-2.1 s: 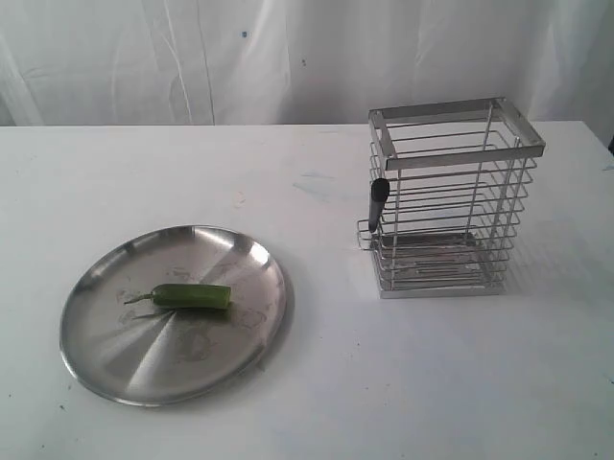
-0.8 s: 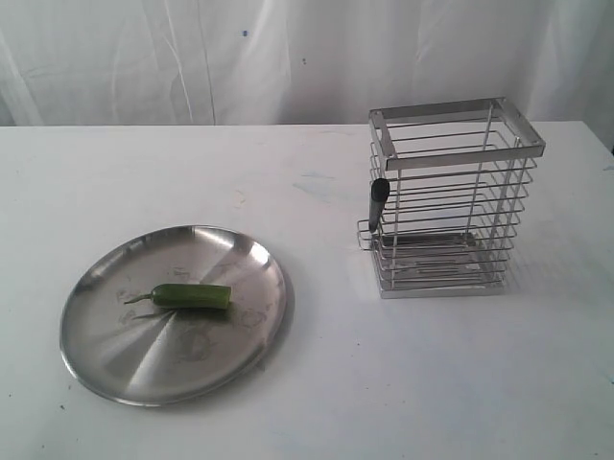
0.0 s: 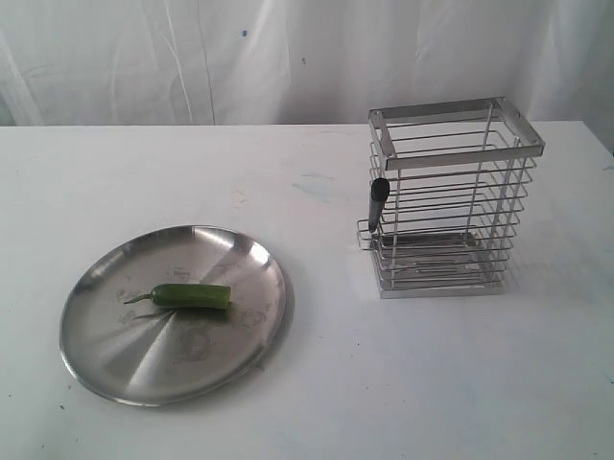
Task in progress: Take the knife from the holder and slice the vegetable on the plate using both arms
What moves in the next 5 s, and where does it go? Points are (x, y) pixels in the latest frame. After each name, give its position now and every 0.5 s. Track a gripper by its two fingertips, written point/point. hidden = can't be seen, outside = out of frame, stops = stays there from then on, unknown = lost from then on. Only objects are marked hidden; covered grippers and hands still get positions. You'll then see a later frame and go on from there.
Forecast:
robot's right gripper: outside (454, 315)/(454, 315) (371, 253)/(371, 253) (329, 167)/(357, 156) (311, 225)/(343, 213) (369, 146)/(413, 136) (333, 199)/(398, 186) (363, 204)/(424, 201) (346, 208)/(403, 205) (355, 200)/(390, 200) (361, 198)/(386, 198)

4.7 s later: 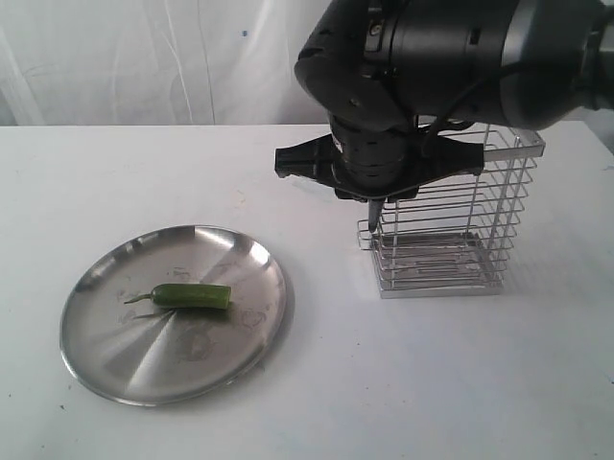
black-handled knife: (375, 209) (372, 209) (383, 190) (393, 171) (375, 168) (205, 108) (209, 208) (186, 287) (188, 359) (190, 369) (192, 378)
robot's right gripper: (361, 197)/(386, 198) (359, 200)/(380, 200) (373, 184)/(395, 186) (397, 133)/(422, 137) (381, 136)/(408, 139) (217, 55)/(243, 68) (263, 209)/(273, 224) (206, 324)/(220, 333) (226, 356)/(237, 365) (235, 385)/(249, 396) (236, 387)/(251, 399)

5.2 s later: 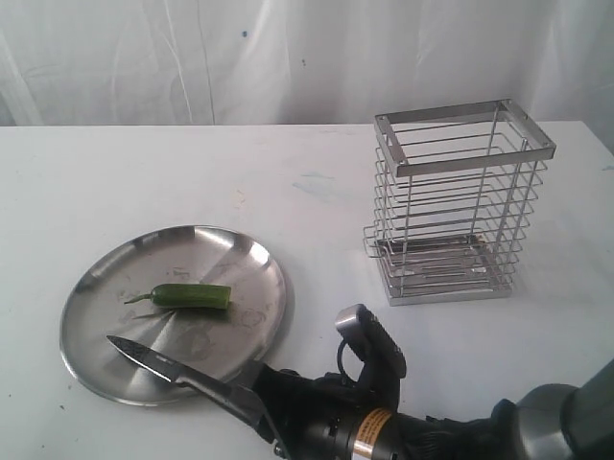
robot's right gripper: (240, 396)/(259, 411) (234, 393)/(268, 419) (234, 392)/(270, 413) (252, 374)/(289, 395) (288, 443)/(335, 399) (257, 360)/(293, 345) (246, 325)/(276, 315) (238, 407)/(261, 379) (220, 421)/(245, 383) (214, 456)/(245, 418) (236, 452)/(250, 442)

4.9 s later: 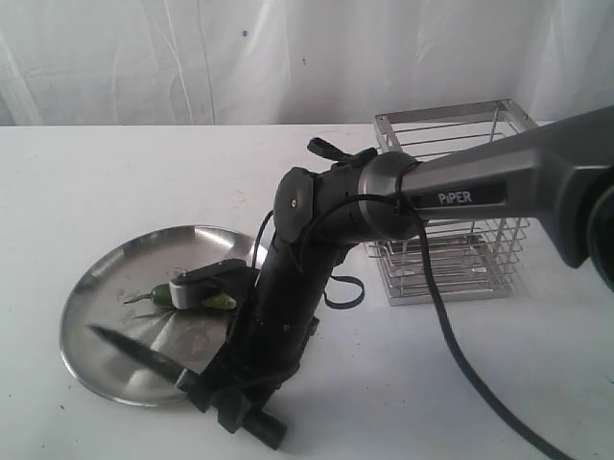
black-handled knife: (189, 383) (227, 380) (228, 258) (246, 290) (245, 310) (235, 313) (226, 317) (217, 321) (216, 318) (227, 289) (238, 261)
robot's left gripper: outside outside outside outside outside outside (62, 196)/(66, 197) (198, 210)/(201, 210) (200, 211)/(203, 211) (197, 213)/(200, 214) (172, 138)/(175, 138)
robot's right gripper: (228, 440)/(248, 424) (249, 444)/(263, 433) (261, 328)/(274, 315) (274, 355)/(287, 342) (268, 373)/(283, 362) (256, 403)/(274, 393) (240, 374)/(257, 365) (217, 374)/(236, 367) (212, 368)/(231, 362) (209, 356)/(227, 351) (210, 351)/(229, 348)

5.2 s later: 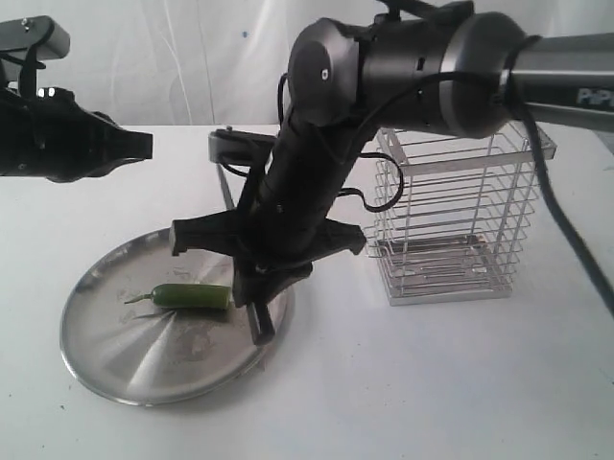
black-handled knife: (243, 249) (217, 302) (222, 324) (226, 331) (226, 333) (225, 331) (220, 324) stops
robot's left gripper: (147, 148)/(150, 147) (152, 190)/(155, 190) (148, 231)/(151, 231) (203, 232)/(205, 231) (216, 254)/(218, 253) (192, 240)/(194, 239) (186, 221)/(187, 219) (208, 235)/(209, 233) (233, 249)/(235, 248) (237, 252)/(239, 250) (235, 258)/(236, 257)
robot's right gripper: (232, 303)/(251, 303) (203, 363)/(224, 362) (205, 384)/(225, 383) (212, 397)/(232, 396) (211, 397)/(230, 396) (206, 393)/(226, 393) (197, 384)/(216, 385) (191, 380)/(210, 382) stops

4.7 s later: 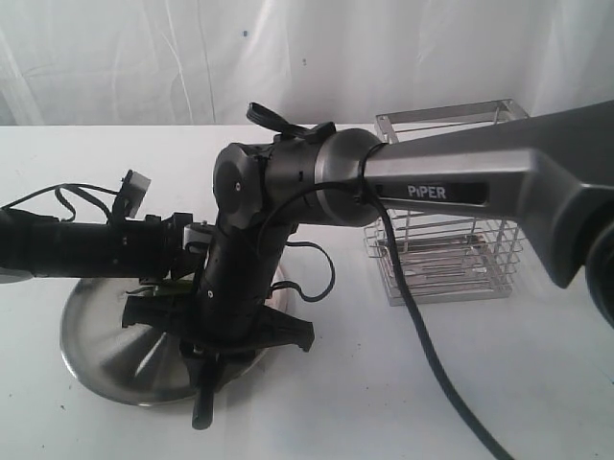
black-handled knife: (216, 326) (216, 326) (213, 329) (207, 336) (202, 346) (204, 360) (212, 365) (205, 345) (199, 335) (203, 324) (220, 257)
green cucumber: (189, 290) (188, 291) (182, 296) (169, 306) (161, 311) (157, 322) (153, 328) stops
robot's left gripper: (237, 257)/(238, 255) (228, 260)/(230, 258) (219, 280)/(221, 278) (209, 288)/(211, 287) (206, 292)/(208, 291) (204, 298)/(206, 297) (192, 289)/(194, 288) (181, 219)/(184, 218) (156, 206)/(158, 205) (127, 216)/(129, 216) (115, 295)/(116, 304)
robot's right gripper: (190, 385)/(210, 387) (190, 384)/(209, 387) (191, 388)/(210, 390) (183, 396)/(203, 398) (183, 409)/(204, 408) (195, 432)/(216, 430) (210, 437)/(230, 433) (204, 420)/(224, 416) (197, 396)/(217, 392) (203, 404)/(223, 398) (227, 303)/(246, 300)

